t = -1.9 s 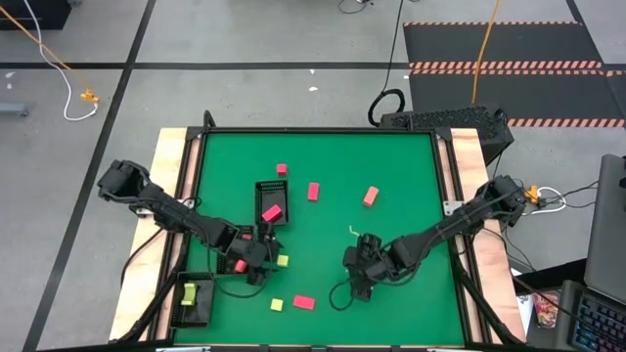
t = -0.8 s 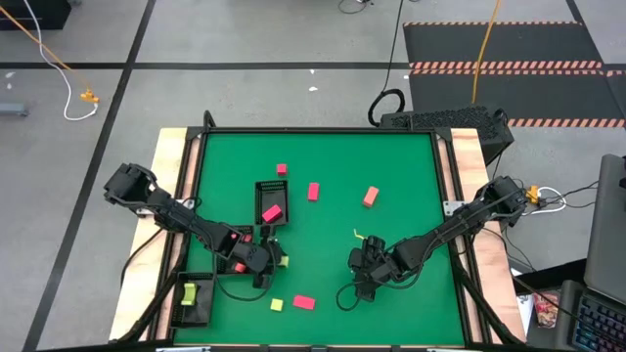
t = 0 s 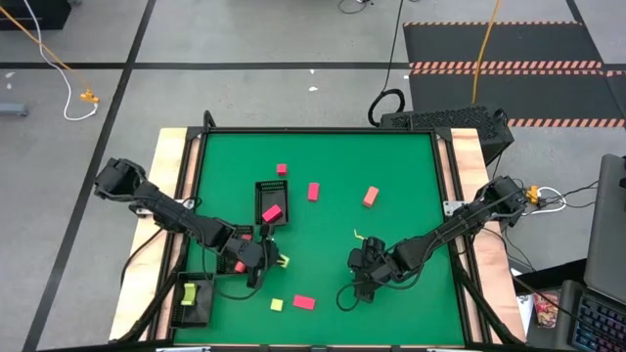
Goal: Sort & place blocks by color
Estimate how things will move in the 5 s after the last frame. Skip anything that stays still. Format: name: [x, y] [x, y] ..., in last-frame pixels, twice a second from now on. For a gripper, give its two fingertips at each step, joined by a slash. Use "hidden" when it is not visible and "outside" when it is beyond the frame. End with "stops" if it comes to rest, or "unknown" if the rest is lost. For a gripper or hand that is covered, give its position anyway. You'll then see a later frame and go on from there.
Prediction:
yellow block: [284, 261] [283, 260] [284, 261] [280, 263] [217, 294] hidden hidden hidden hidden [204, 284] [204, 284]
robot's left gripper: [284, 262]/[284, 264] [285, 251]/[281, 269] [287, 257]/[284, 268] [283, 262]/[281, 270] [221, 294]/[217, 303] [205, 288]/[200, 303] [215, 279]/[209, 304] [270, 291]/[262, 310] [279, 306]/[269, 328] [283, 294]/[276, 315] [281, 301]/[279, 309]
robot's right gripper: [351, 281]/[356, 263] [349, 282]/[354, 264] [349, 282]/[354, 264] [349, 282]/[354, 264] [348, 284]/[352, 265] [345, 285]/[350, 267] [343, 288]/[347, 269] [346, 287]/[350, 269] [350, 289]/[354, 270] [351, 294]/[355, 275] [351, 294]/[355, 276]

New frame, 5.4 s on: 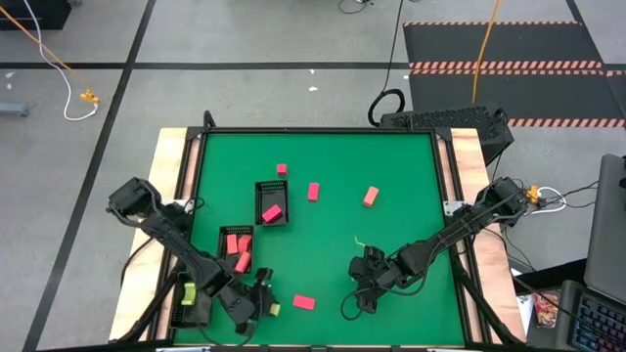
yellow block: [273, 309] [229, 302] hidden hidden [203, 295] hidden hidden hidden [203, 293] stops
yellow block: hidden hidden hidden [367, 286] [367, 286] [367, 286] hidden hidden hidden hidden [314, 259]
robot's left gripper: [277, 306]/[274, 315] [232, 300]/[229, 309] [205, 295]/[203, 304] [192, 296]/[190, 305] [197, 284]/[194, 310] [231, 272]/[228, 296] [279, 264]/[275, 287] [294, 272]/[289, 294] [304, 279]/[299, 301] [309, 279]/[305, 302] [312, 262]/[311, 281]
robot's right gripper: [351, 294]/[355, 275] [334, 280]/[339, 262] [323, 280]/[327, 261] [323, 280]/[327, 261] [324, 280]/[328, 261] [341, 286]/[344, 268] [365, 287]/[367, 267] [364, 288]/[364, 268] [363, 290]/[363, 271] [361, 293]/[360, 286] [320, 266]/[320, 257]

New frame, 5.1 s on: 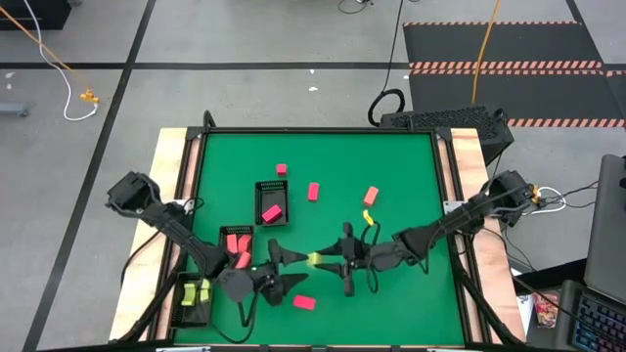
yellow block: [314, 259] [306, 260] [295, 263] [273, 280] [250, 297] [223, 319] hidden hidden [201, 313] stops
robot's left gripper: [309, 258]/[308, 275] [307, 248]/[309, 264] [308, 256]/[309, 264] [306, 257]/[306, 264] [273, 278]/[275, 285] [232, 330]/[229, 342] [205, 300]/[201, 310] [202, 290]/[197, 312] [225, 280]/[220, 307] [274, 273]/[271, 295] [294, 261]/[290, 282]
robot's right gripper: [316, 263]/[316, 255] [308, 262]/[308, 253] [303, 262]/[302, 255] [303, 265]/[302, 254] [304, 267]/[304, 252] [304, 266]/[304, 252] [303, 264]/[303, 249] [304, 264]/[303, 249] [303, 264]/[302, 249] [307, 272]/[307, 256] [315, 274]/[318, 257]

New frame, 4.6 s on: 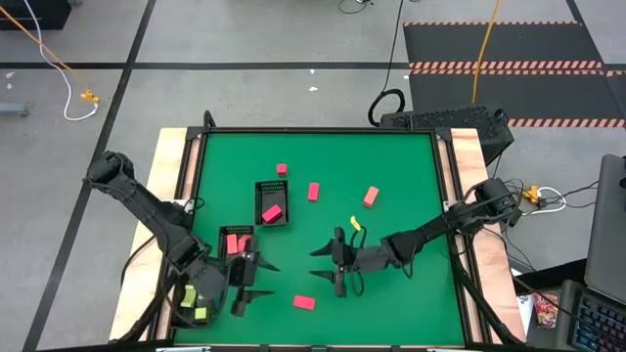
pink block: [304, 302] [304, 302] [304, 302] [304, 302] [304, 302] [304, 302] [304, 302] [304, 300] [301, 286] [292, 258] [277, 217]
robot's left gripper: [280, 272]/[276, 292] [295, 258]/[291, 279] [298, 249]/[294, 269] [304, 238]/[299, 256] [295, 219]/[292, 237] [286, 227]/[284, 245] [288, 234]/[287, 252] [286, 239]/[285, 258] stops
robot's right gripper: [309, 272]/[310, 256] [315, 272]/[318, 256] [315, 272]/[318, 255] [315, 273]/[318, 257] [310, 283]/[312, 267] [310, 305]/[311, 288] [309, 315]/[310, 294] [309, 305]/[310, 290] [310, 294]/[310, 285] [299, 263]/[299, 255] [280, 221]/[280, 214]

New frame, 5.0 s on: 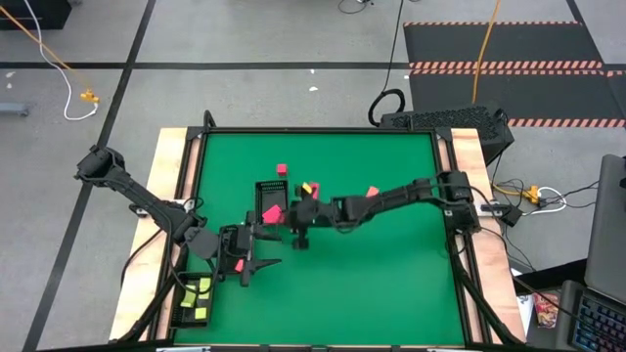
salmon block: [371, 197] hidden hidden [371, 197] [371, 197] [356, 214] hidden hidden hidden [355, 222] [343, 217]
robot's left gripper: [283, 241]/[282, 261] [283, 240]/[282, 260] [283, 241]/[282, 261] [282, 242]/[281, 262] [282, 242]/[281, 262] [282, 242]/[281, 262] [282, 242]/[281, 262] [283, 241]/[281, 261] [283, 241]/[281, 261] [283, 241]/[281, 261] [282, 227]/[284, 246]
robot's right gripper: [280, 221]/[280, 214] [276, 212]/[278, 202] [291, 209]/[295, 186] [350, 184]/[360, 165] [372, 200]/[379, 182] [359, 217]/[367, 202] [354, 214]/[358, 196] [358, 231]/[350, 212] [357, 227]/[350, 212] [360, 226]/[358, 219] [335, 221]/[335, 214]

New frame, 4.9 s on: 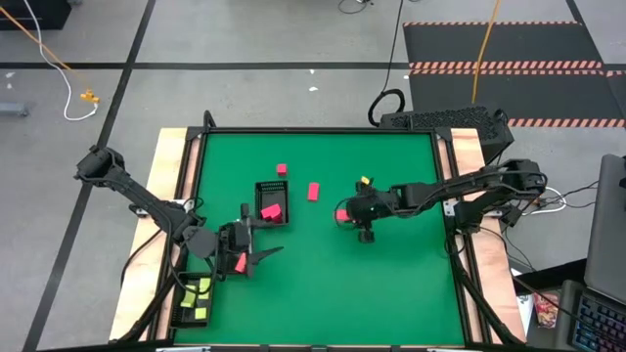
salmon block: [345, 215] [331, 226] [318, 236] [314, 239] [314, 240] [314, 241] [315, 242] [314, 242] [306, 241] [275, 236] [250, 233]
robot's left gripper: [282, 229]/[283, 249] [293, 225]/[297, 245] [303, 228]/[306, 247] [307, 231]/[309, 251] [309, 229]/[311, 249] [314, 231]/[316, 250] [329, 237]/[332, 257] [327, 236]/[331, 250] [327, 239]/[329, 248] [292, 229]/[294, 238] [252, 235]/[255, 241]
robot's right gripper: [345, 221]/[345, 213] [317, 236]/[316, 227] [314, 245]/[312, 236] stops

